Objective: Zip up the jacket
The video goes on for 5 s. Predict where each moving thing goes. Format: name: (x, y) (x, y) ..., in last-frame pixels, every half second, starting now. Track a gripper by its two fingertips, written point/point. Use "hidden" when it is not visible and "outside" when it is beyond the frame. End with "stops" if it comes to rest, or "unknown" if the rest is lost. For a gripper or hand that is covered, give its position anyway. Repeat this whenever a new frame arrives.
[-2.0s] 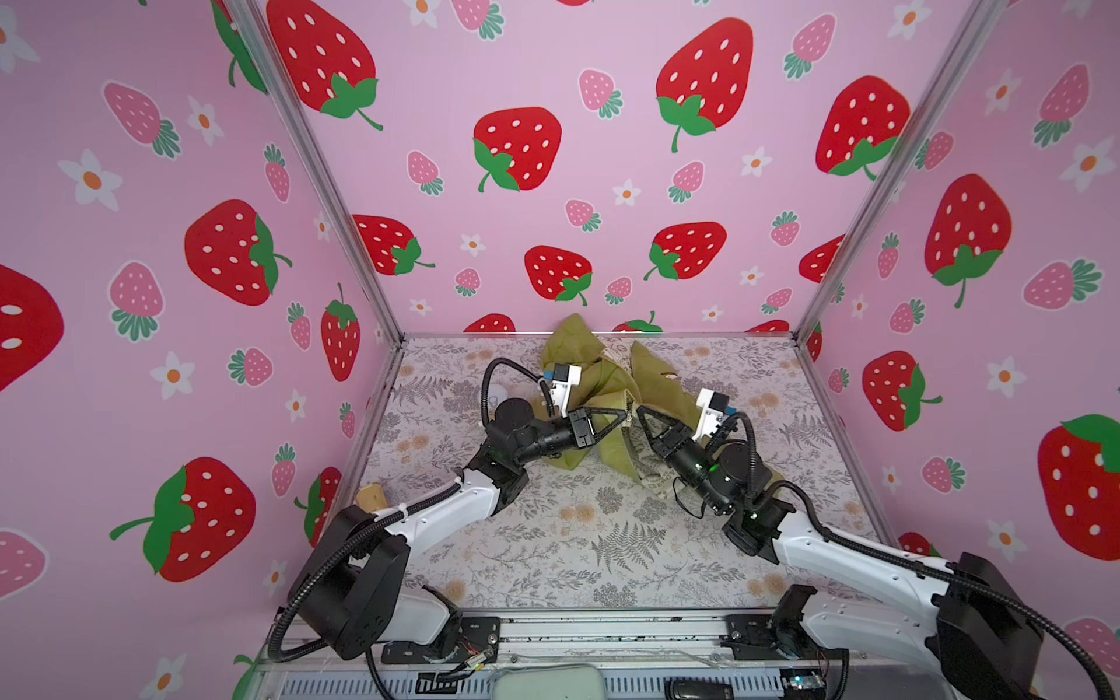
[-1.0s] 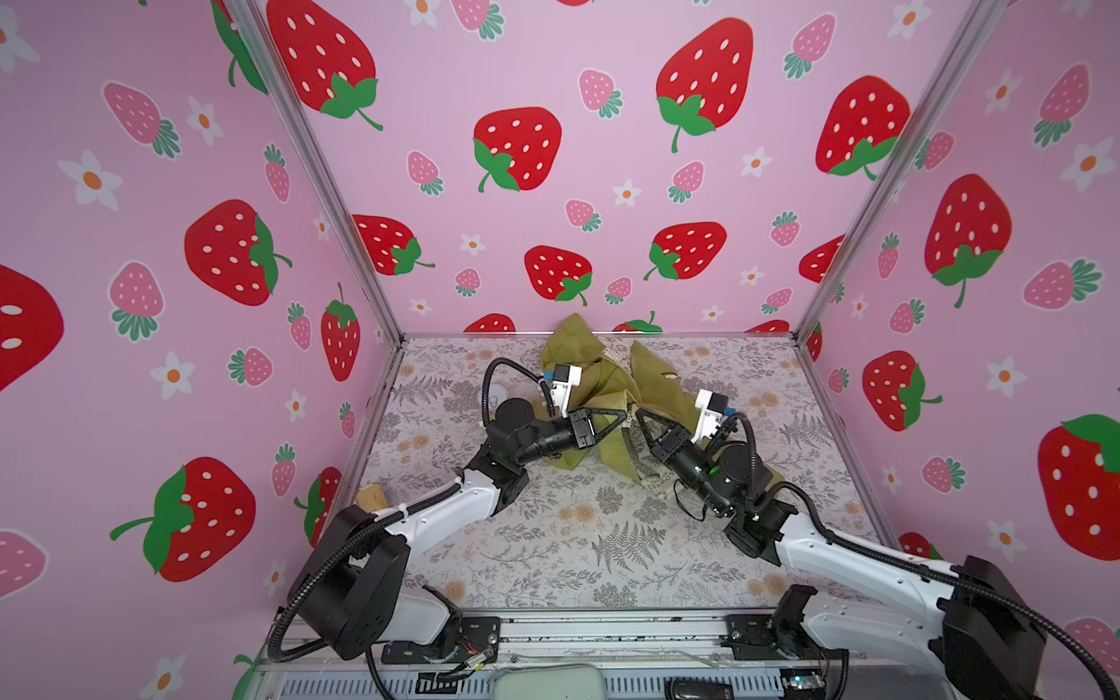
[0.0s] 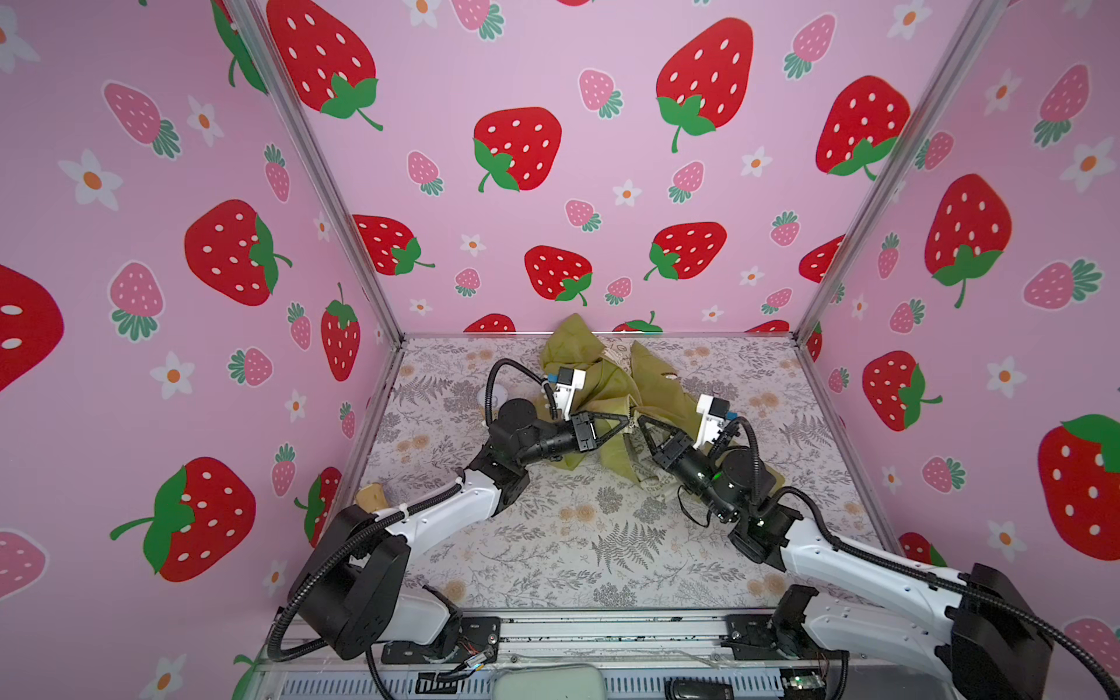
robot's left gripper: (626, 420)/(626, 420) (627, 423)/(627, 423) (627, 424)/(627, 424) (627, 426)/(627, 426) (627, 426)/(627, 426) (628, 430)/(628, 429) (626, 428)/(627, 428) (625, 430)/(625, 430) (618, 438)/(618, 438) stops
robot's right gripper: (638, 421)/(638, 422) (639, 428)/(639, 428) (637, 429)/(637, 429) (639, 433)/(639, 433) (636, 433)/(636, 433) (639, 439)/(639, 439) (634, 442)/(634, 442) (631, 445)/(631, 445) (625, 451)/(626, 451) stops

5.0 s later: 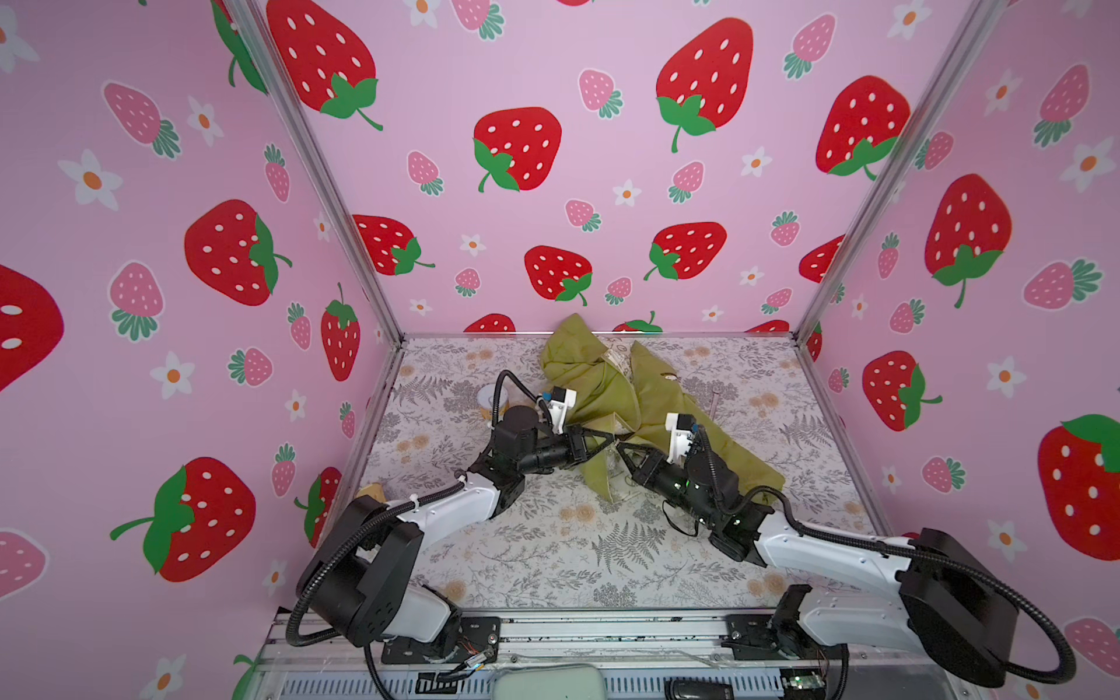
robot's left gripper: (610, 436)/(610, 436) (609, 438)/(609, 438) (585, 440)/(590, 434) (558, 466)/(570, 455) (562, 485)/(576, 465) (587, 479)/(595, 463) (590, 467)/(593, 459) (593, 459)/(593, 458) (611, 440)/(611, 440) (619, 449)/(620, 449) (619, 451)/(619, 451)
robot's right gripper: (617, 450)/(617, 450) (616, 452)/(616, 452) (600, 476)/(600, 476) (596, 481)/(596, 481) (594, 479)/(594, 479) (594, 479)/(594, 479) (594, 476)/(594, 477) (597, 473)/(597, 473) (635, 454)/(641, 461) (629, 441)/(633, 445) (625, 442)/(627, 445)

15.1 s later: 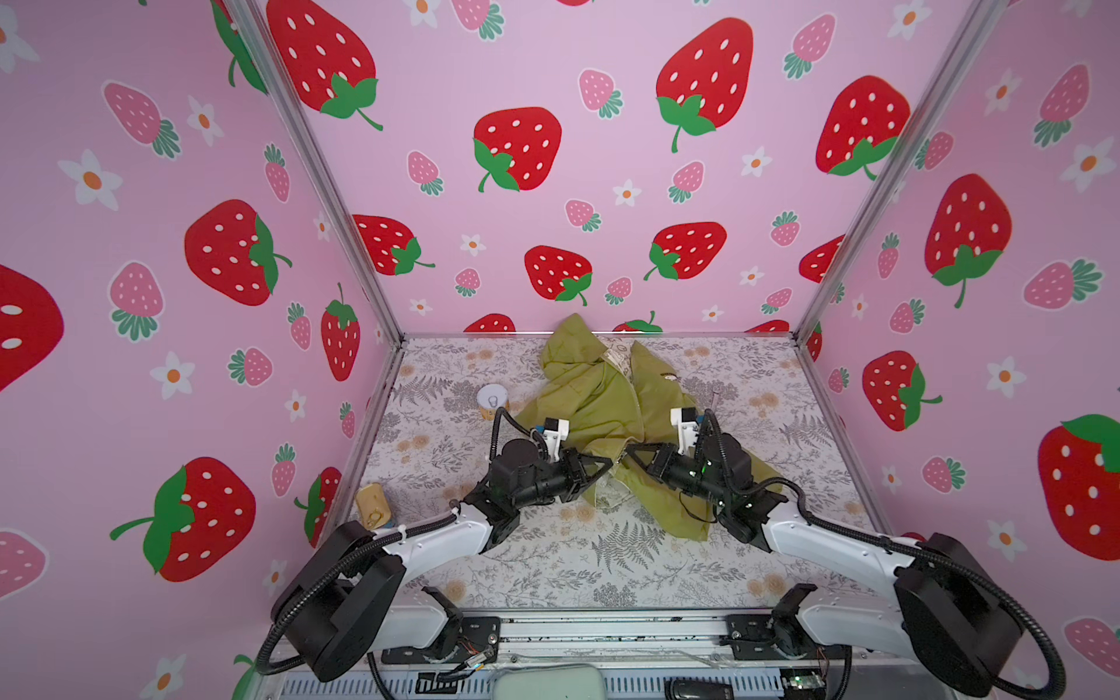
olive green jacket: (628, 430) (628, 430) (629, 432) (630, 434) (619, 439) (611, 448) (608, 452) (605, 448) (591, 440) (564, 441) (560, 443)
robot's left gripper: (610, 464)/(611, 463) (609, 467)/(613, 461) (613, 466)/(613, 465) (573, 464)/(574, 463) (519, 465)/(520, 463) (515, 458)/(516, 457) (518, 453)/(518, 452) (519, 428)/(520, 427) (532, 388)/(533, 387) (533, 407)/(534, 406) (529, 470)/(530, 469)
robot's right gripper: (629, 448)/(629, 448) (626, 447)/(626, 447) (627, 446)/(627, 446) (674, 415)/(698, 432) (684, 465)/(709, 481) (613, 447)/(635, 457) (657, 438)/(682, 450) (675, 511)/(704, 521) (582, 491)/(599, 498) (549, 457)/(560, 466) (635, 422)/(662, 434)

